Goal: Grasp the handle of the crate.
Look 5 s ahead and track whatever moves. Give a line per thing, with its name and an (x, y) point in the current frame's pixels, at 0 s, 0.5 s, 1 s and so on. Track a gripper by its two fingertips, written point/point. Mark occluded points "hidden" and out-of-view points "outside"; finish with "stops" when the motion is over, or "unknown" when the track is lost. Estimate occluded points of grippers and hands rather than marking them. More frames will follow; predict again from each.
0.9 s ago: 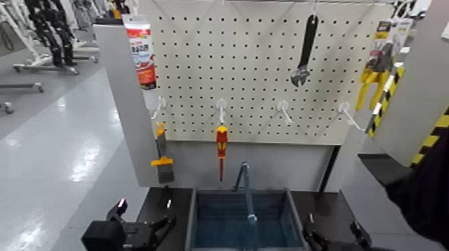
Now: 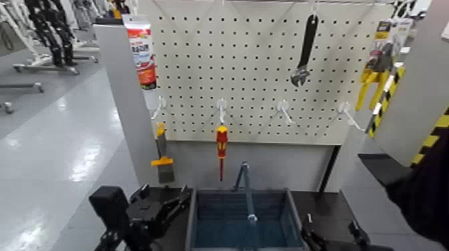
blue-grey crate with handle: (246, 220) (246, 220) (246, 220) (246, 220) (246, 220) (246, 220) (247, 220) (252, 222) (256, 225) (256, 230) (253, 233)
robot's left gripper: (150, 189)/(187, 189) (184, 186)/(207, 178) (220, 191)/(231, 175) (240, 196)/(244, 173) (251, 200)/(253, 174) (260, 193)/(260, 181) (263, 190)/(263, 189) (267, 192)/(267, 191) (273, 196)/(273, 195) (275, 203)/(275, 202) (272, 208)/(271, 207)

